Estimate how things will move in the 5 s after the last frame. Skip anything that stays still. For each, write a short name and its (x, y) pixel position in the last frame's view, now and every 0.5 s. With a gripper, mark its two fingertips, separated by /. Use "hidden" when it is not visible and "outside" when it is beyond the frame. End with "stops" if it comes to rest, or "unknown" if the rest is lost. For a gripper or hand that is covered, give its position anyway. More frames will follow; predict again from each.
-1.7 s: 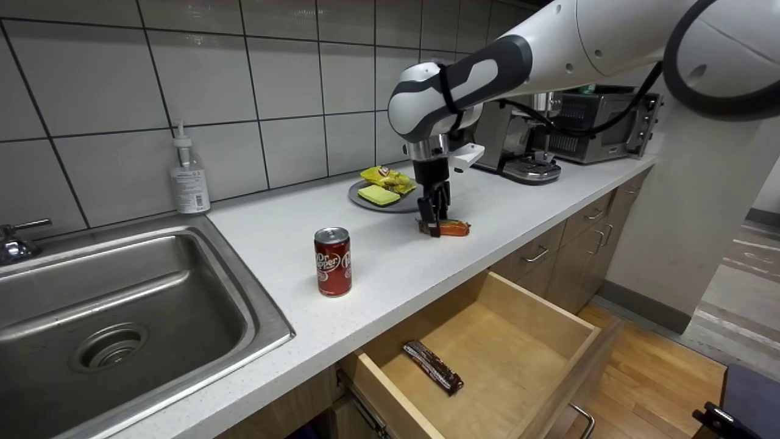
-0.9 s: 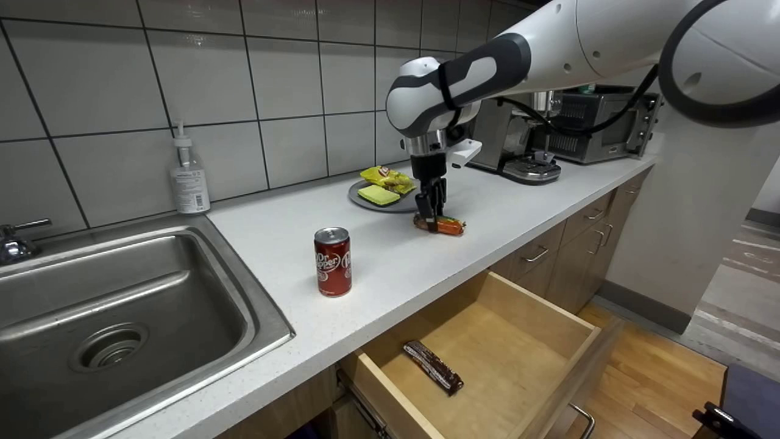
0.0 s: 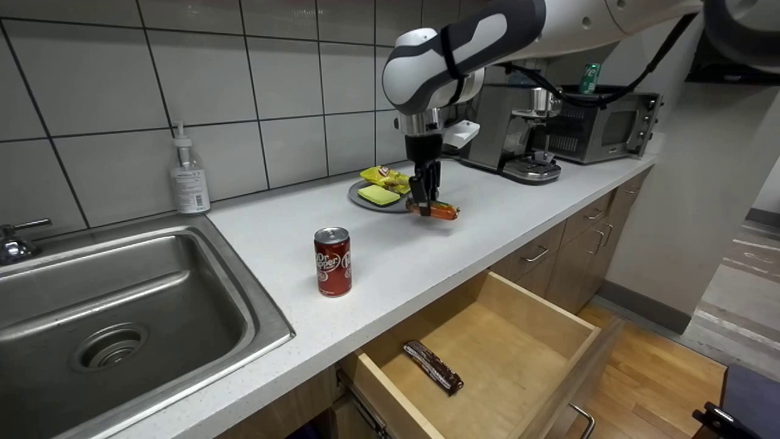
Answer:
orange snack bar: (433, 209) (444, 207) (469, 234) (497, 259) (522, 282) (528, 295) (530, 305) (523, 312) (512, 318) (503, 323) (495, 327)
gripper: (432, 208)/(428, 215) (443, 206)/(439, 213) (467, 232)/(464, 241) (494, 258)/(491, 270) (518, 278)/(515, 292) (524, 290)/(520, 306) (525, 300)/(521, 316) (521, 307)/(516, 322) (509, 311)/(504, 327) (501, 317)/(494, 332) (495, 322)/(487, 337)

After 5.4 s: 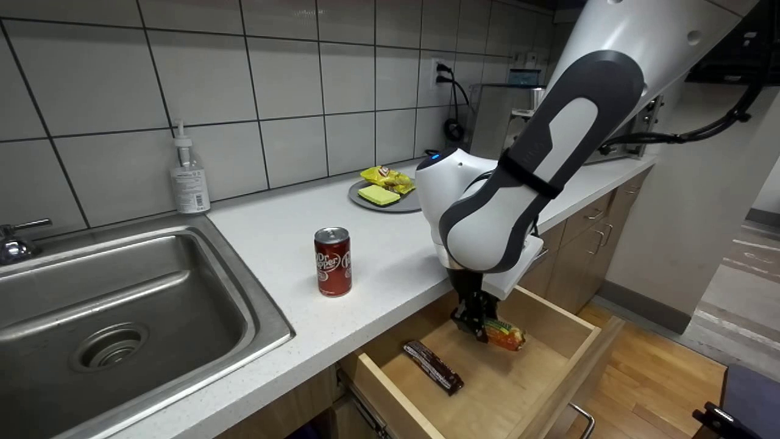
orange snack bar: (491, 330) (489, 350) stops
gripper: (492, 325)/(483, 339) (494, 312)/(475, 341) (490, 305)/(468, 335) (493, 305)/(470, 334) (509, 310)/(485, 341) (534, 316)/(510, 350) (559, 325)/(536, 361) (584, 339)/(563, 379) (609, 356)/(590, 399) (619, 366)/(601, 412) (617, 377)/(598, 423)

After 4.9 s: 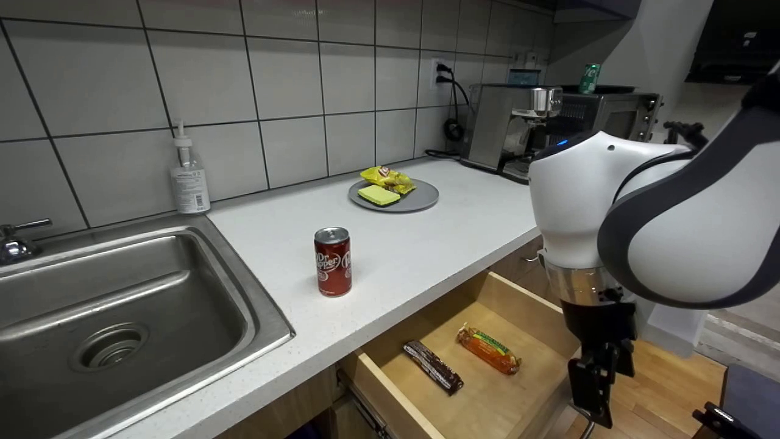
orange snack bar: (489, 349) (486, 348) (475, 339) (464, 332) (454, 324) (447, 320) (442, 317) stops
wooden drawer: (480, 363) (477, 362) (464, 357) (452, 352) (442, 348) (435, 346) (430, 344) stops
dark brown candy bar: (433, 367) (430, 366) (420, 356) (410, 348) (400, 339) (394, 333) (389, 329) stops
gripper: (621, 374)/(603, 422) (601, 384)/(578, 427) (584, 376)/(555, 415) (566, 369)/(533, 403) (551, 364)/(515, 395) (529, 352)/(494, 381) (521, 347)/(486, 375) (515, 346)/(480, 373) (517, 346)/(485, 376) (517, 341)/(488, 371) (514, 338)/(486, 368)

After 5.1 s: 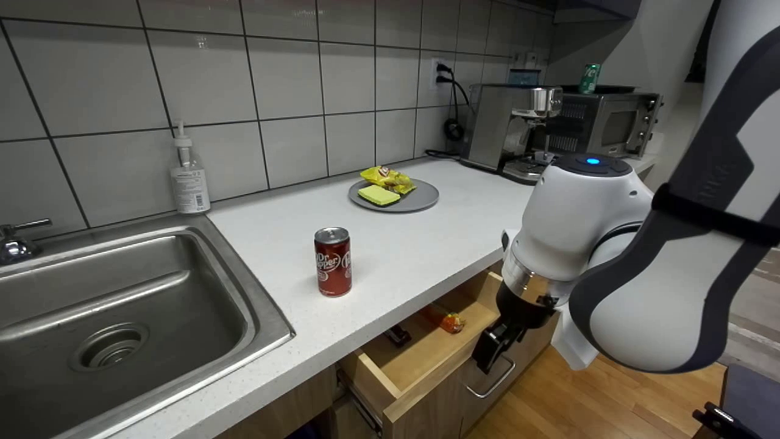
wooden drawer: (427, 343) (426, 342) (422, 340) (416, 336) (410, 332) (403, 328) (396, 323) stops
gripper: (512, 338)/(484, 368) (508, 342)/(480, 372) (500, 337)/(472, 367) (491, 331)/(463, 359) (481, 323)/(452, 350) (468, 315)/(440, 341) (457, 309)/(428, 334) (452, 310)/(423, 335) (451, 312)/(423, 337) (454, 304)/(424, 329) (468, 300)/(437, 326)

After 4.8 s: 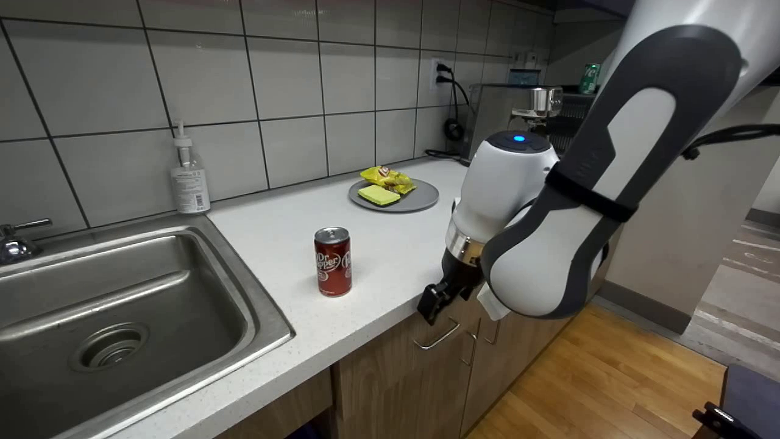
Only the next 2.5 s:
gripper: (460, 296)/(430, 321) (484, 307)/(454, 335) (500, 294)/(471, 323) (496, 278)/(464, 304) (481, 267)/(444, 289) (479, 264)/(440, 285)

